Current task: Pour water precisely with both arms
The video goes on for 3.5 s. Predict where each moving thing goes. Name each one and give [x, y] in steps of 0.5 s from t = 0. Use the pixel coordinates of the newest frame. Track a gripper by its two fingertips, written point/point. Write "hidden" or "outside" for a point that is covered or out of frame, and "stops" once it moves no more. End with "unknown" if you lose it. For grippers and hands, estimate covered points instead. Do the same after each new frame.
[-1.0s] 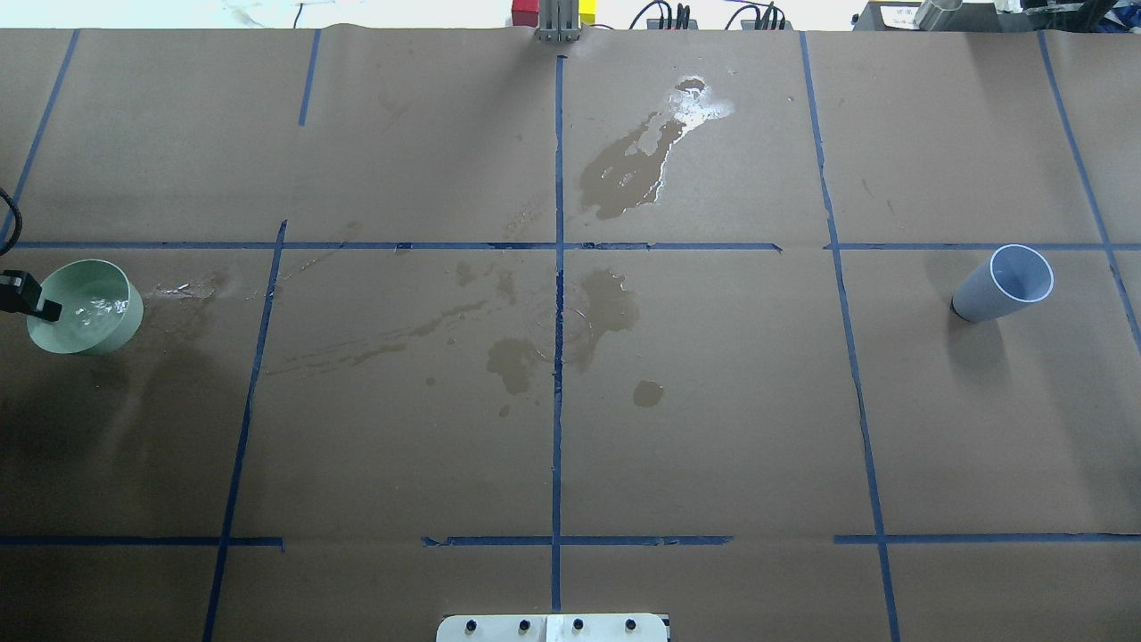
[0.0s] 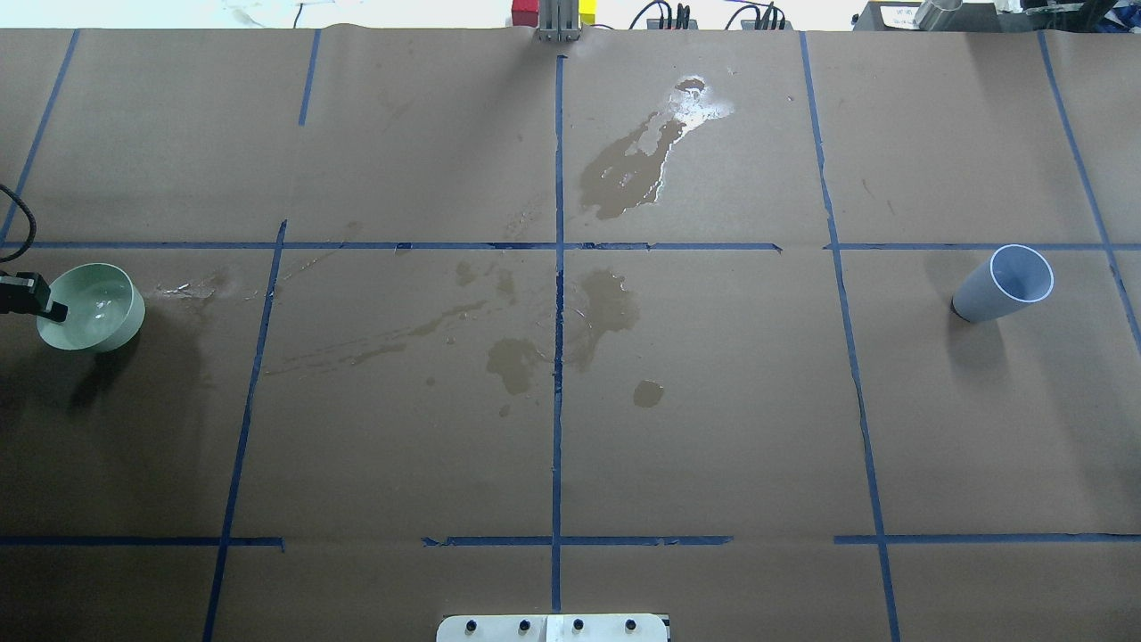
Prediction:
robot's left gripper: [57, 313]/[58, 313] [50, 311]/[74, 309] [29, 291]/[83, 288] outside/[31, 261] outside outside outside outside

